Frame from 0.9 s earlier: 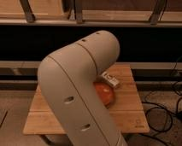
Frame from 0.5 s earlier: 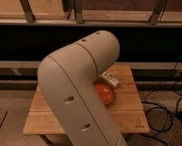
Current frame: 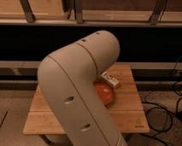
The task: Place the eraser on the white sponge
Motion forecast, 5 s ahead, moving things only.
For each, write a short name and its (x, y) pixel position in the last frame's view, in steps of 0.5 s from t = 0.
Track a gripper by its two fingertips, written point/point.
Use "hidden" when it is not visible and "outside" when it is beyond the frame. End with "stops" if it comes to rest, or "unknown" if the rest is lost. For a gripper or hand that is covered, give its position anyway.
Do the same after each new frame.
dark blue eraser: hidden hidden hidden hidden (69, 94) (67, 89) hidden hidden hidden hidden hidden
brown and white snack bar: hidden hidden hidden hidden (78, 100) (72, 94) hidden hidden hidden hidden hidden
robot gripper: (58, 85)/(75, 85) (58, 85)/(75, 85) (56, 88)/(74, 88) (54, 90)/(73, 92) (53, 89)/(71, 92) (59, 93)/(74, 92) (66, 93)/(79, 92) (68, 93)/(80, 92) (69, 94)/(80, 92) (69, 94)/(79, 93) (68, 95)/(77, 95)

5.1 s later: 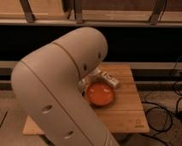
robot gripper: (68, 95)/(77, 95) (68, 95)/(77, 95) (68, 95)/(77, 95) (69, 94)/(77, 94) (68, 92)/(77, 92) (58, 90)/(66, 90) (51, 86)/(60, 86) (59, 82)/(67, 82) (61, 82)/(69, 82) stops

